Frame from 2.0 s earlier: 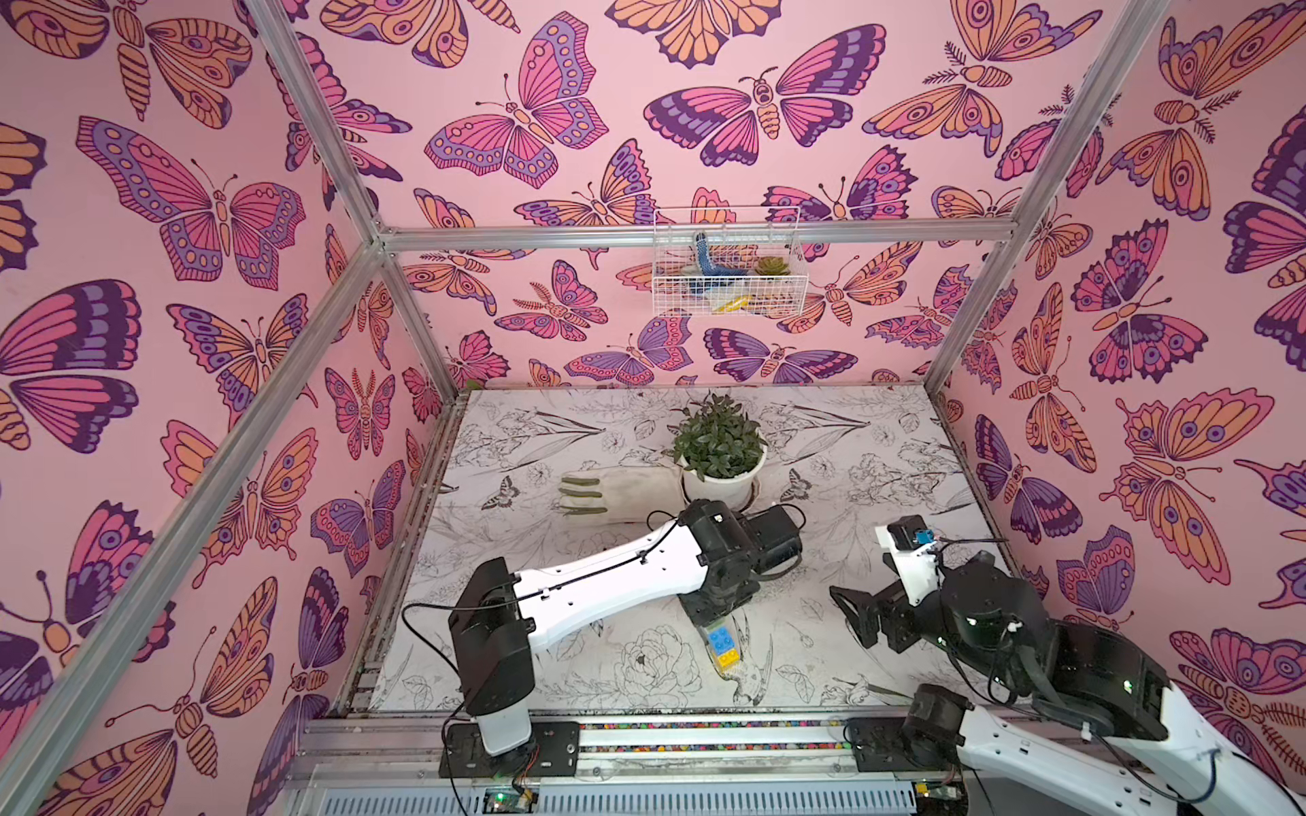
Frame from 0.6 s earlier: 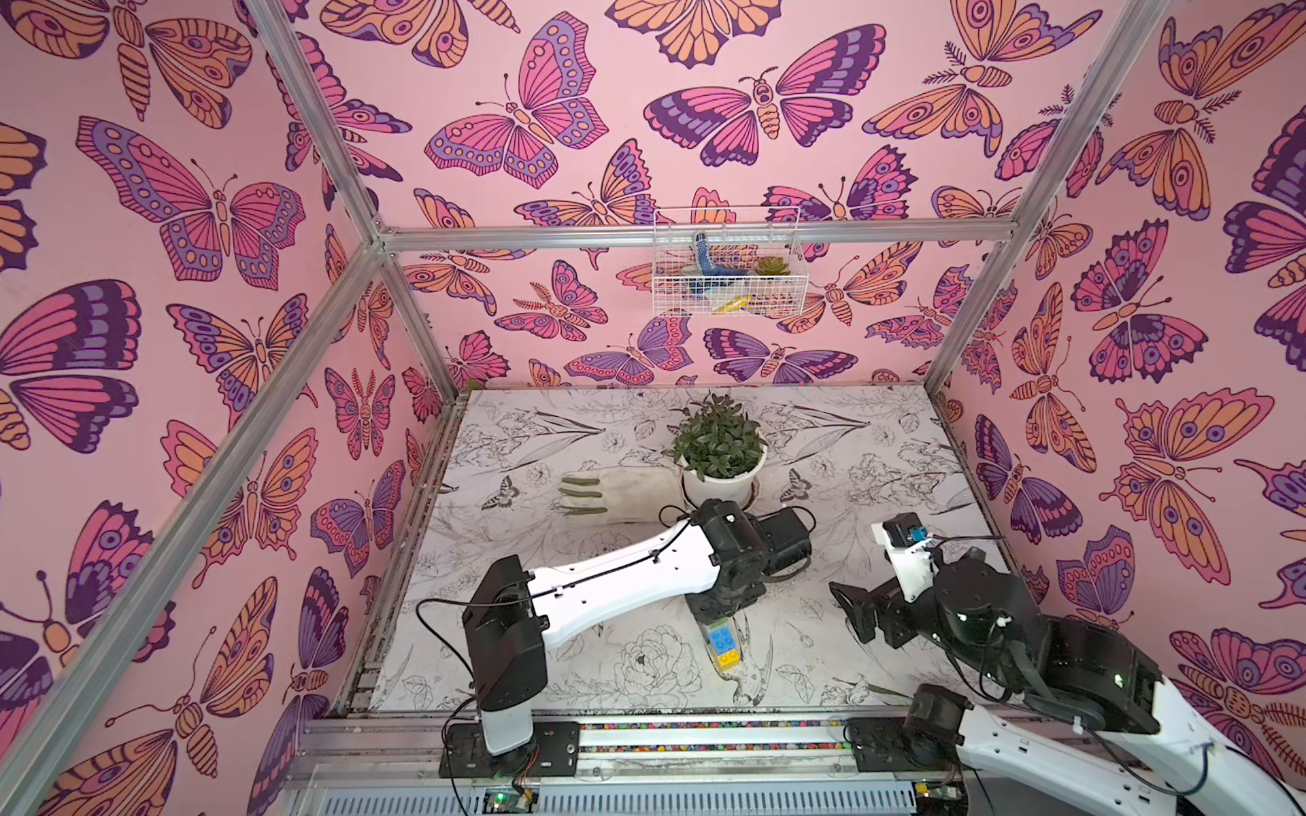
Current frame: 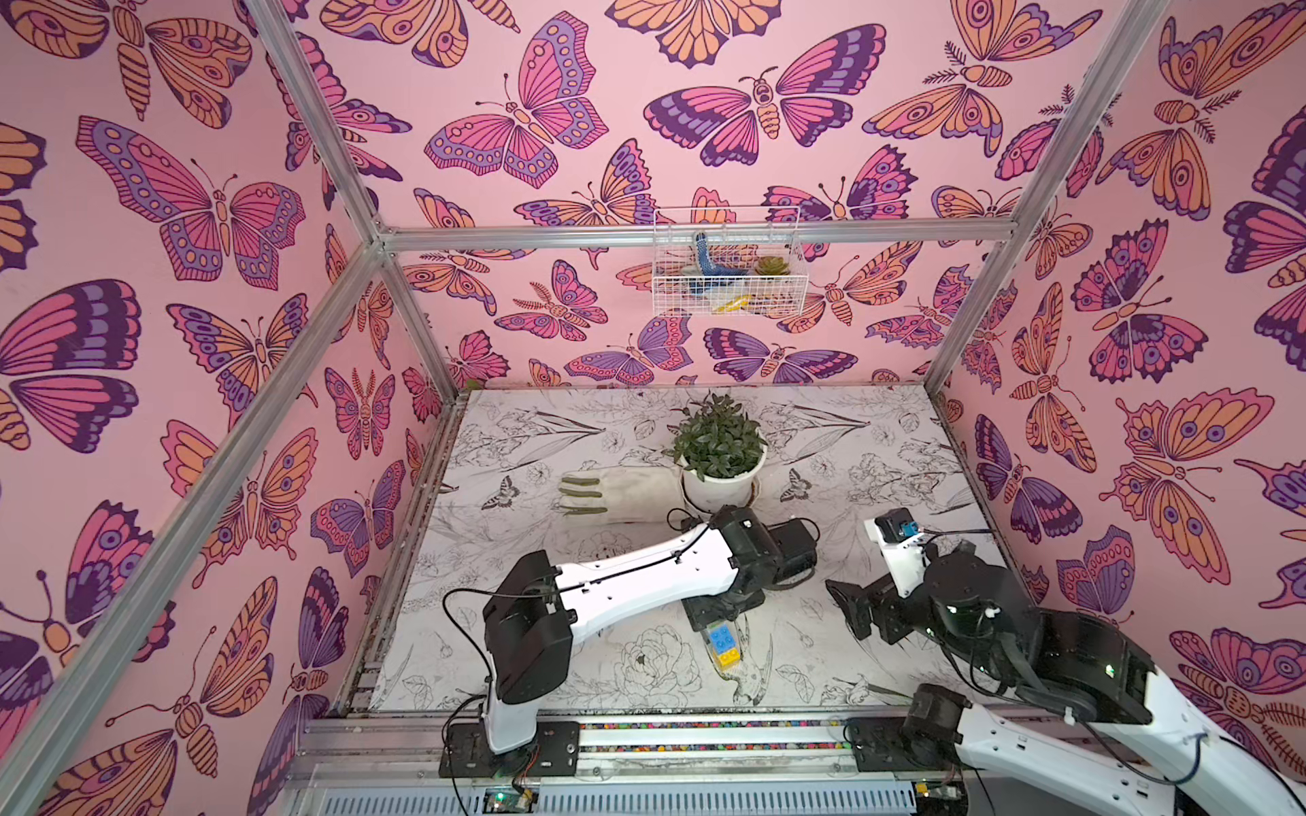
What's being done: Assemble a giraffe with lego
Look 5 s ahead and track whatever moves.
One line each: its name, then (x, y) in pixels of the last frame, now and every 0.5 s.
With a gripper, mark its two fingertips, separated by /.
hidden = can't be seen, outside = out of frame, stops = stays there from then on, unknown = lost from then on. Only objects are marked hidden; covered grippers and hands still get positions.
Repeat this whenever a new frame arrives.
robot's left gripper: (694, 615)/(730, 600) (655, 621)/(714, 622) (666, 628)/(721, 655) (659, 622)/(703, 650) (671, 617)/(714, 653) (683, 606)/(725, 644) (687, 597)/(726, 630) (697, 597)/(729, 624) (697, 596)/(725, 619) (699, 602)/(721, 621) (700, 606)/(717, 620)
robot's right gripper: (828, 583)/(882, 554) (818, 582)/(871, 552) (798, 615)/(850, 598) (812, 623)/(866, 614) (812, 630)/(869, 621) (820, 635)/(878, 628) stops

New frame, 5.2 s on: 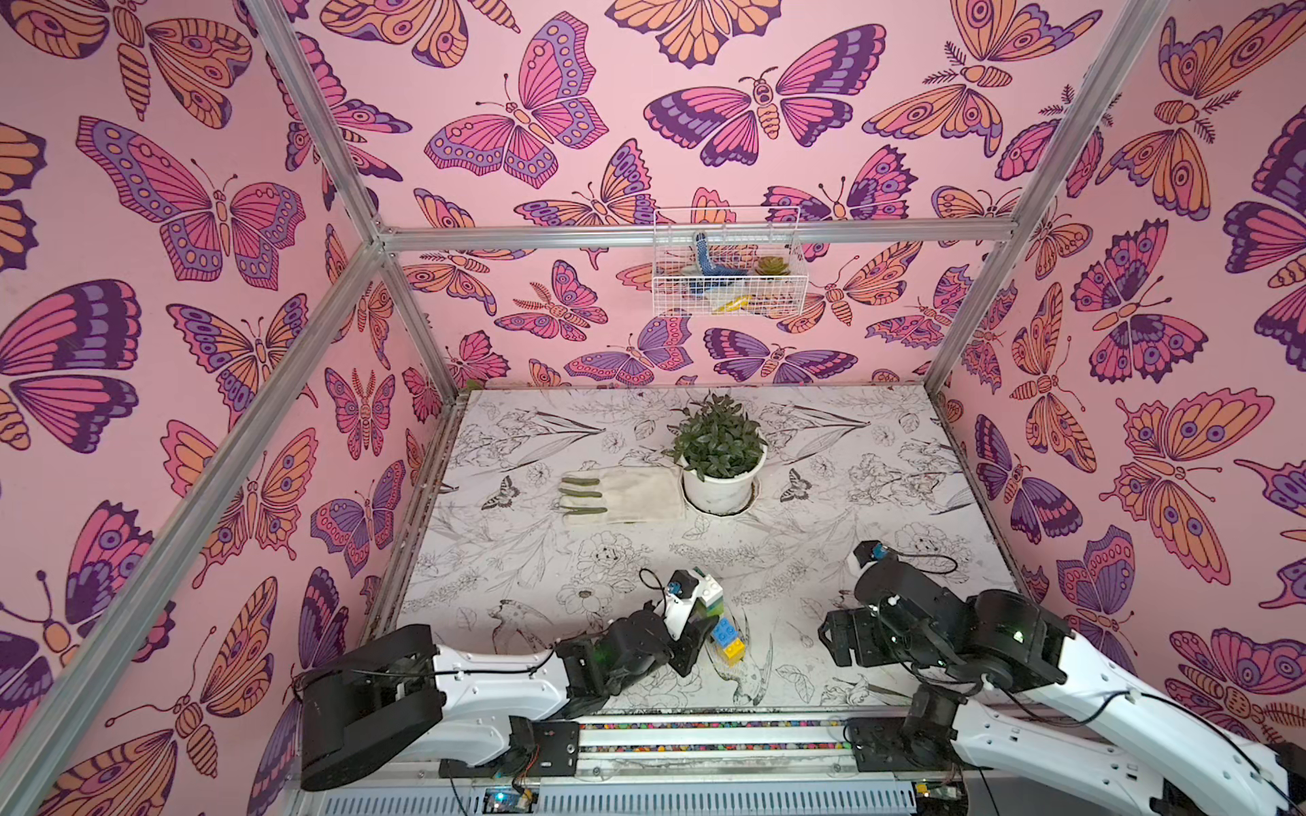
multicolored lego giraffe: (714, 618) (727, 581) (698, 596) (680, 632) (693, 640) stops
robot's left gripper: (701, 604)/(717, 618) (710, 568)/(728, 579) (676, 587)/(698, 591) (654, 639)/(676, 639) (679, 639)/(699, 639) (689, 635)/(709, 634) (686, 627)/(722, 625) (630, 577)/(692, 566) (526, 525)/(581, 513) (512, 509)/(564, 505) (514, 506)/(564, 506)
robot's right gripper: (820, 636)/(874, 632) (819, 617)/(875, 609) (813, 568)/(869, 551) (820, 550)/(878, 520) (839, 541)/(899, 508) (849, 537)/(911, 505) (857, 534)/(922, 503) (826, 526)/(886, 501) (836, 485)/(888, 483) (833, 475)/(880, 466) (836, 475)/(885, 466)

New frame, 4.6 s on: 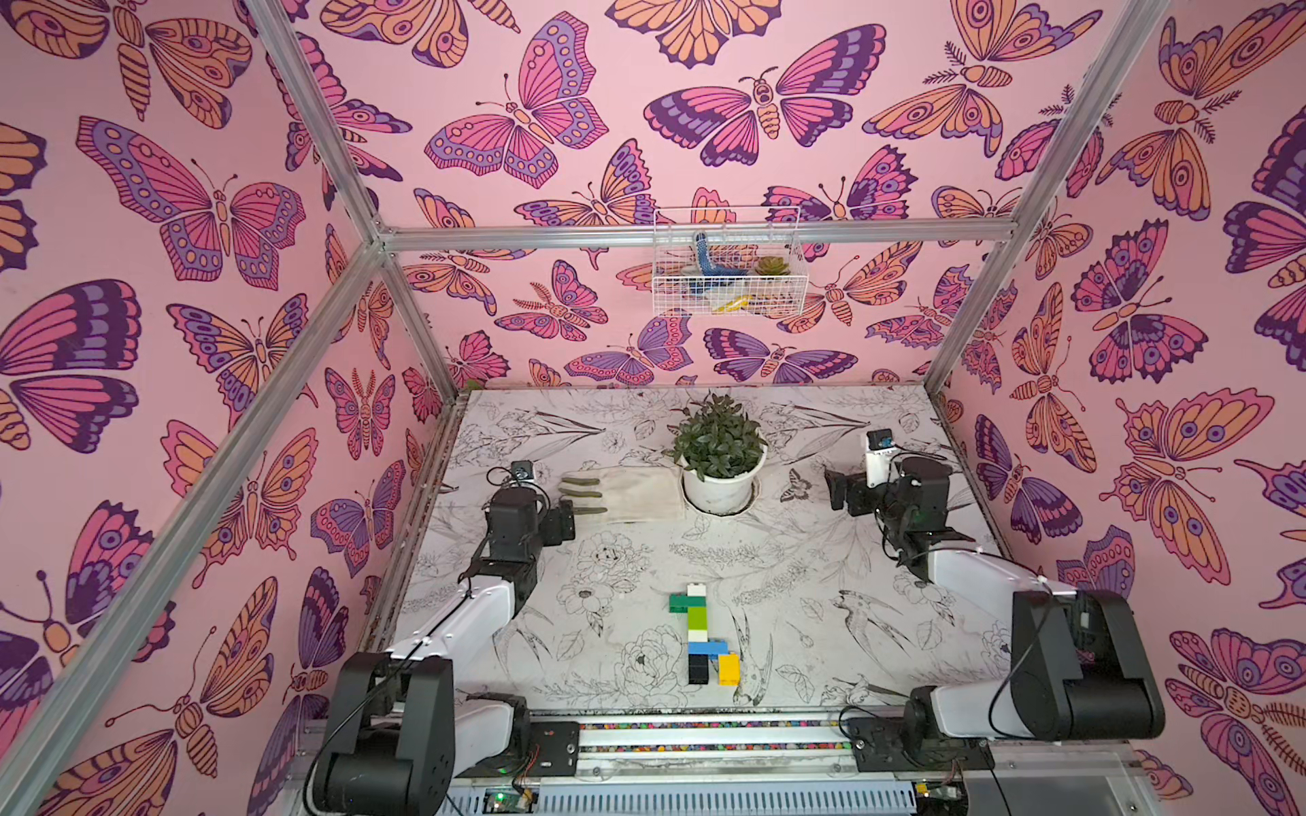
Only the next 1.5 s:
robot's right gripper: (834, 474)/(881, 464) (837, 475)/(885, 466) (837, 487)/(885, 478) (847, 502)/(897, 502)

